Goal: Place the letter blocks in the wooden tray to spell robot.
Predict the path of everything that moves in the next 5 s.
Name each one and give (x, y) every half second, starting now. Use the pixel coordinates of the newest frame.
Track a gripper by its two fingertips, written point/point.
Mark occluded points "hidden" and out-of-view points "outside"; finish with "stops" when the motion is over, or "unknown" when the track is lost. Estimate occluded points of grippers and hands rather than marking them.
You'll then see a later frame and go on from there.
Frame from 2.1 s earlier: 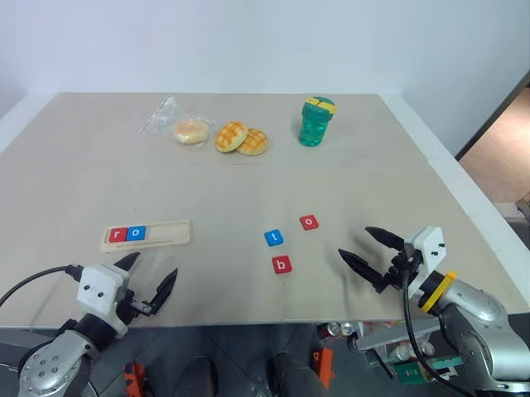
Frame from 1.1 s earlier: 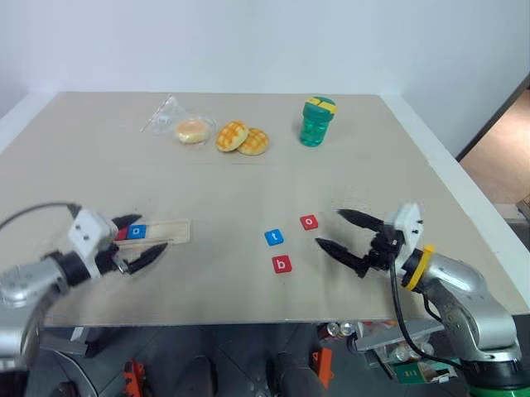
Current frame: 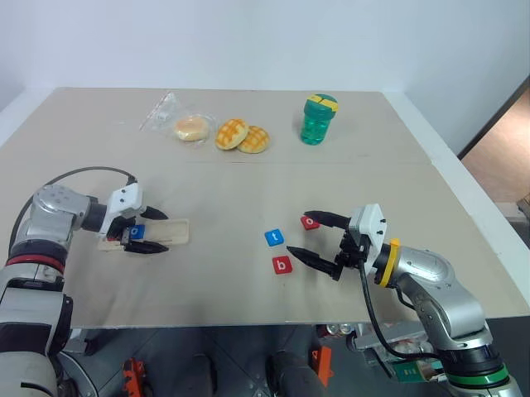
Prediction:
wooden tray: (144, 235) (144, 235) (159, 233) (178, 229) (213, 233) (238, 237) stops
red letter r block: (117, 233) (117, 233) hidden (152, 225) (188, 230) (213, 232) stops
blue letter o block: (136, 232) (137, 232) (151, 229) (170, 225) (200, 229) hidden hidden (231, 232) stops
blue letter t block: (273, 237) (273, 237) (273, 237) (273, 237) (278, 238) (287, 238) stops
left gripper: (168, 218)/(169, 249) (169, 218)/(170, 249) (184, 218)/(183, 246) (202, 215)/(200, 243) (235, 219)/(234, 248) (258, 222)/(258, 251) (258, 215)/(259, 247) (240, 224)/(246, 260) (221, 247)/(235, 285) (223, 249)/(241, 286) (224, 254)/(241, 292)
right gripper: (304, 213)/(287, 246) (305, 215)/(287, 249) (298, 217)/(282, 251) (289, 218)/(277, 256) (290, 217)/(277, 253) (289, 216)/(277, 252) (292, 223)/(281, 261) (289, 232)/(280, 270) (280, 241)/(275, 279) (281, 249)/(277, 285) (279, 254)/(273, 286)

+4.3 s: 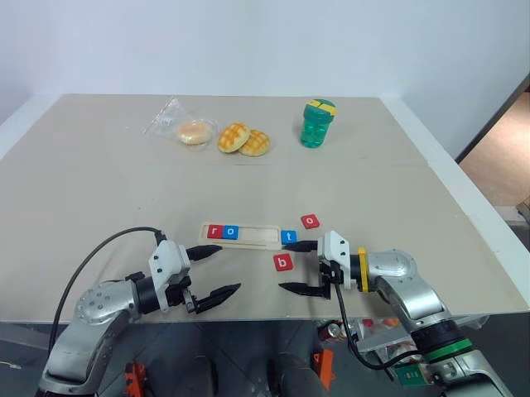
red letter b block: (283, 262) (281, 265) (279, 267) (278, 270) (278, 262) (256, 238) (244, 237) (242, 237) stops
left gripper: (223, 247)/(241, 284) (223, 252)/(241, 289) (224, 257)/(241, 295) (223, 260)/(240, 299) (217, 256)/(236, 291) (205, 237)/(230, 265) (201, 241)/(227, 268) (200, 242)/(225, 270) (203, 240)/(228, 267) (205, 239)/(231, 265) (206, 238)/(232, 263)
right gripper: (282, 247)/(278, 285) (280, 252)/(275, 286) (278, 256)/(271, 287) (278, 262)/(270, 285) (280, 255)/(272, 270) (255, 230)/(253, 246) (243, 229)/(241, 246) (240, 228)/(238, 245) stops

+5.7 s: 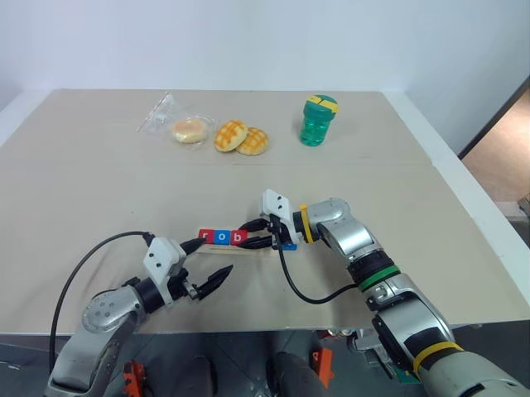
red letter o block: hidden hidden hidden hidden hidden hidden hidden (311, 225) (315, 230) (322, 239) (326, 250)
left gripper: (207, 239)/(234, 265) (207, 239)/(234, 266) (208, 240)/(234, 267) (208, 240)/(234, 267) (208, 240)/(234, 267) (210, 240)/(236, 266) (213, 237)/(239, 266) (218, 234)/(243, 265) (221, 235)/(245, 267) (222, 237)/(246, 269) (221, 240)/(245, 272)
right gripper: (238, 228)/(236, 245) (237, 228)/(235, 245) (236, 228)/(233, 245) (235, 228)/(233, 245) (235, 229)/(233, 245) (242, 216)/(233, 248) (278, 203)/(259, 226) (317, 206)/(289, 220) (331, 219)/(304, 226) (332, 232)/(312, 237) (333, 244)/(312, 245)

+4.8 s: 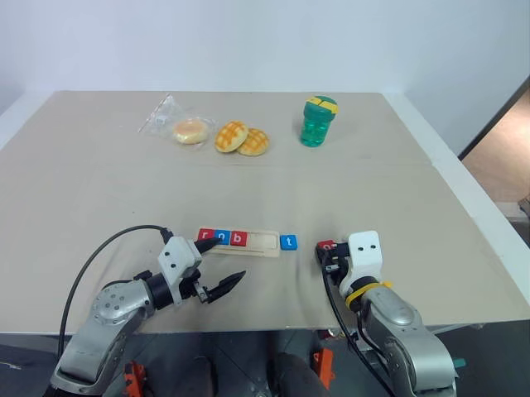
red letter o block: (326, 247) (325, 254) (321, 254) (324, 255) (319, 261) (318, 265) (290, 250) (258, 232) (252, 235) (247, 238) (246, 238)
left gripper: (221, 239)/(246, 271) (222, 241)/(244, 274) (230, 237)/(252, 270) (241, 247)/(257, 288) (246, 248)/(260, 290) (246, 247)/(260, 289) (233, 237)/(252, 273) (219, 229)/(243, 258) (218, 230)/(243, 259) stops
right gripper: (335, 244)/(316, 246) (330, 244)/(305, 244) (326, 227)/(316, 259) (319, 240)/(316, 274) (315, 250)/(305, 283) (313, 255)/(302, 271) (282, 241)/(276, 254) (249, 222)/(247, 239) (243, 227)/(240, 243) (238, 230)/(235, 246) (238, 229)/(235, 245)

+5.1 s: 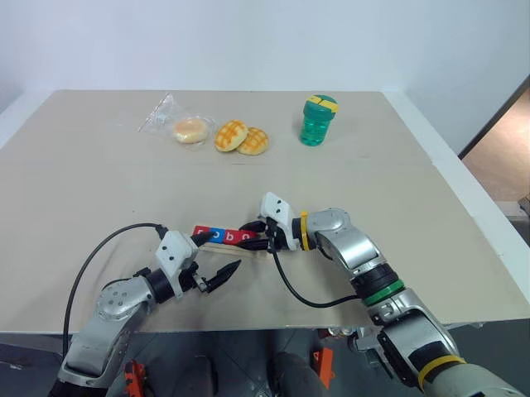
blue letter t block: hidden hidden (289, 241) (288, 241) hidden hidden (286, 241) (285, 241) (284, 243) (284, 250) (281, 249)
left gripper: (215, 232)/(241, 260) (217, 232)/(242, 260) (219, 235)/(243, 266) (220, 237)/(245, 269) (219, 237)/(244, 269) (218, 238)/(242, 269) (235, 249)/(251, 287) (236, 252)/(251, 292) (235, 252)/(251, 291) (233, 249)/(249, 288) (231, 249)/(248, 286)
right gripper: (238, 229)/(235, 245) (242, 222)/(233, 255) (260, 192)/(243, 218) (272, 206)/(262, 214) (259, 222)/(256, 224) (255, 227)/(252, 229) (295, 231)/(285, 259) (286, 230)/(281, 263) (280, 234)/(277, 268) (280, 241)/(275, 268) (278, 240)/(271, 257)

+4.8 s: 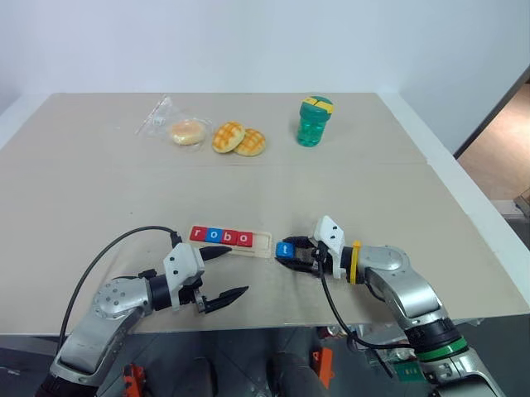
wooden tray: (230, 241) (229, 241) (228, 241) (227, 242) (224, 243) (223, 243) stops
red letter r block: (198, 233) (197, 234) (196, 234) (195, 235) (193, 237) (191, 238) (190, 238) stops
blue letter o block: (214, 235) (213, 235) (212, 236) (211, 236) (208, 237) (207, 238) stops
blue letter t block: (285, 251) (275, 248) (264, 245) (257, 243) (255, 241) (254, 241) (253, 240) (252, 239) stops
left gripper: (232, 249)/(248, 286) (229, 249)/(247, 285) (227, 248)/(246, 283) (225, 248)/(245, 282) (225, 249)/(245, 283) (225, 248)/(245, 281) (222, 242)/(246, 273) (222, 242)/(247, 272) (223, 244)/(248, 274) stops
right gripper: (282, 241)/(275, 258) (272, 238)/(266, 256) (262, 236)/(257, 253) (255, 235)/(251, 251) (253, 233)/(249, 250) (251, 232)/(248, 249) (250, 232)/(247, 248) (249, 231)/(246, 248) stops

